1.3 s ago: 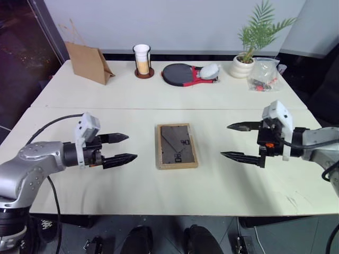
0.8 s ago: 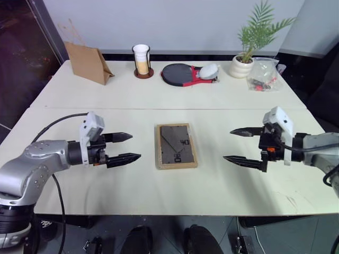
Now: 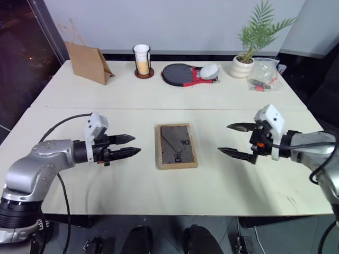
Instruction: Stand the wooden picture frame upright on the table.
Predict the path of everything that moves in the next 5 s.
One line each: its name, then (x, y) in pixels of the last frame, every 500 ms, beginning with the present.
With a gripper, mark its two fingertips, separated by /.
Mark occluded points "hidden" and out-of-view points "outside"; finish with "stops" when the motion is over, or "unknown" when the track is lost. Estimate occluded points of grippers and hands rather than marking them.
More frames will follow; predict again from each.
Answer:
wooden picture frame: (176, 146) (176, 146) (174, 146) (171, 148) (171, 148) (171, 148) (166, 147) (164, 142) (164, 135) (164, 138) (161, 144)
left gripper: (136, 138)/(141, 150) (150, 152)/(152, 152) (154, 159)/(155, 158) (150, 169)/(151, 168) (143, 164)/(143, 161) (147, 155)/(150, 152) (156, 155)/(160, 152) (159, 155)/(163, 152) (160, 152)/(164, 148) (161, 156)/(164, 152) (160, 162)/(163, 157)
right gripper: (227, 126)/(217, 148) (204, 148)/(202, 150) (195, 155)/(194, 153) (190, 161)/(190, 160) (202, 160)/(201, 158) (202, 157)/(201, 156) (187, 159)/(187, 158) (185, 154)/(185, 153) (195, 140)/(194, 141) (183, 119)/(177, 130) (167, 121)/(158, 136)

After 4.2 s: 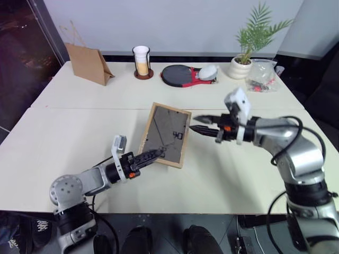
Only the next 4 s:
wooden picture frame: (165, 134) (162, 141) (159, 147) (157, 144) (159, 133) (163, 127) (167, 125) (167, 121) (168, 116)
left gripper: (161, 153)/(165, 149) (160, 158)/(164, 154) (159, 164)/(163, 159) (157, 162)/(160, 158) (159, 151)/(162, 147) (162, 147)/(165, 142) (156, 151)/(161, 150) (142, 158)/(149, 164) (129, 165)/(138, 177)
right gripper: (193, 118)/(189, 127) (177, 120)/(169, 133) (161, 121)/(150, 138) (160, 117)/(152, 138) (173, 106)/(165, 131) (187, 99)/(184, 123) (179, 108)/(180, 127) (177, 111)/(177, 126) (175, 113)/(174, 125)

